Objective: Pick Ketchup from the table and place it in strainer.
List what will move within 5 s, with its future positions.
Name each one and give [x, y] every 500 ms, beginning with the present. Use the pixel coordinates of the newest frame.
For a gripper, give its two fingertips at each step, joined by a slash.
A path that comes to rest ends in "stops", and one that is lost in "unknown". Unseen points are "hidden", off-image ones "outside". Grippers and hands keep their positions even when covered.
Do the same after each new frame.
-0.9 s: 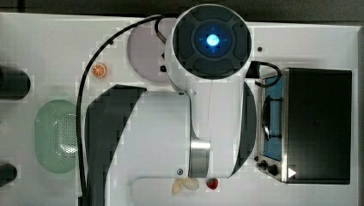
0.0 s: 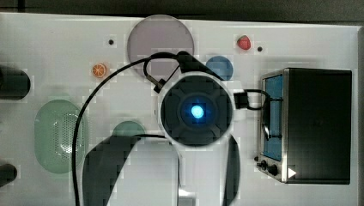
red ketchup bottle: hidden hidden hidden hidden [169, 117] [169, 117] [169, 111] [145, 109] [96, 126] [65, 133] hidden
gripper: [200, 115]/[170, 93] [190, 118]/[162, 114] [185, 112]/[160, 116] [183, 117]/[160, 121] [179, 116]/[163, 119] [181, 118]/[165, 120] [184, 114]/[166, 118] [155, 112]/[134, 115] [101, 130]/[80, 132] [66, 136]/[45, 136] [71, 140]/[51, 137]

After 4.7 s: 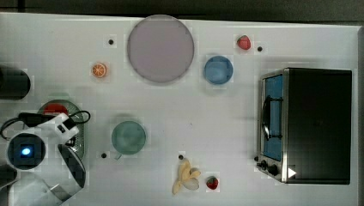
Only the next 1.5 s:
gripper: [65, 138]/[45, 136] [76, 140]/[49, 137] [78, 124]/[47, 119] [142, 109]/[114, 93]

